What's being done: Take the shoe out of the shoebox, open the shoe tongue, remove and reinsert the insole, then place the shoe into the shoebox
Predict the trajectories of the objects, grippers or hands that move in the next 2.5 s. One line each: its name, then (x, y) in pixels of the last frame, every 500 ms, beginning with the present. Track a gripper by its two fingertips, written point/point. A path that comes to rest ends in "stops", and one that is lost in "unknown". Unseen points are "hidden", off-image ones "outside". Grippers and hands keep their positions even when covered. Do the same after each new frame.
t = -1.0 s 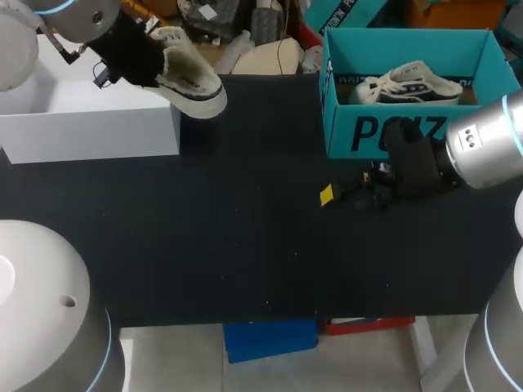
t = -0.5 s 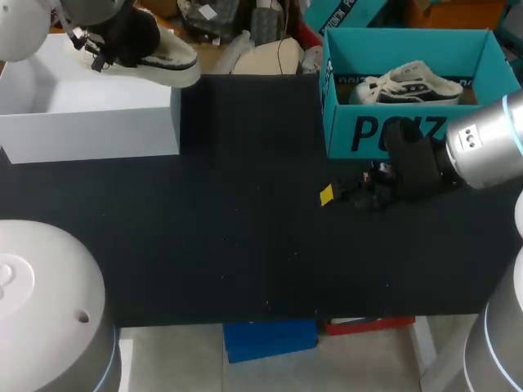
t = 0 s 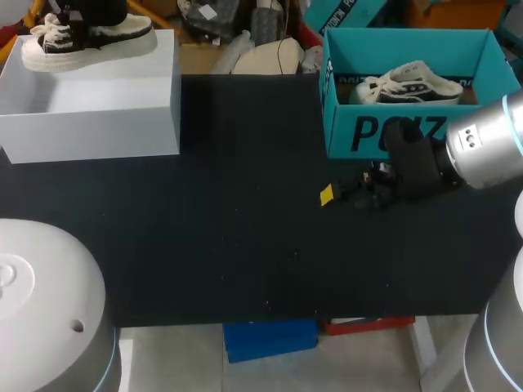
black and white sneaker: (90, 43) (89, 60) (92, 83) (95, 99) (97, 110) (98, 115)
robot's left gripper: (97, 46)/(97, 47) (95, 66)/(95, 67) (97, 91)/(97, 91) (100, 108)/(100, 109) (103, 115)/(102, 118) (104, 87)/(99, 109)

